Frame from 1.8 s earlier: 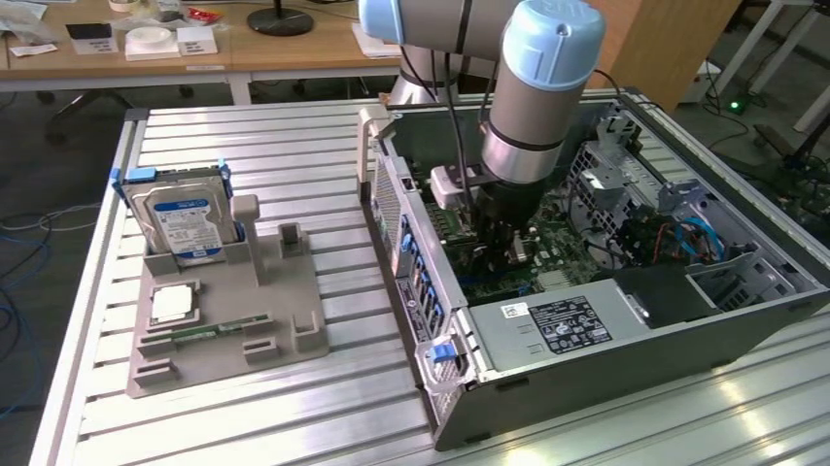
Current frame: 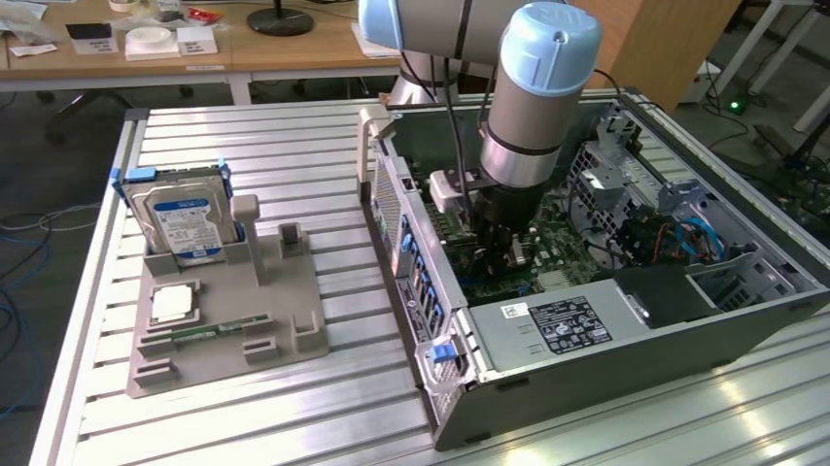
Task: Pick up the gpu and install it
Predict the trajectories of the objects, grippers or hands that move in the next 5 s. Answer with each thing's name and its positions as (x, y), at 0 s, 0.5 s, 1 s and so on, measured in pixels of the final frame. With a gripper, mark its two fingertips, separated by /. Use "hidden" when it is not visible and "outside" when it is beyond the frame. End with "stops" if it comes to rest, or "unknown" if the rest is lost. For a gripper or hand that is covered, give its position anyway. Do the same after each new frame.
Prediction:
gripper: (480, 268)/(485, 279) (480, 268)/(485, 279) (480, 267)/(486, 279) (482, 261)/(489, 275) (485, 255)/(492, 269) (487, 249)/(494, 264) (490, 242)/(497, 257) (491, 239)/(498, 254) (491, 240)/(498, 254) (494, 247)/(494, 247) (494, 246)/(494, 247)

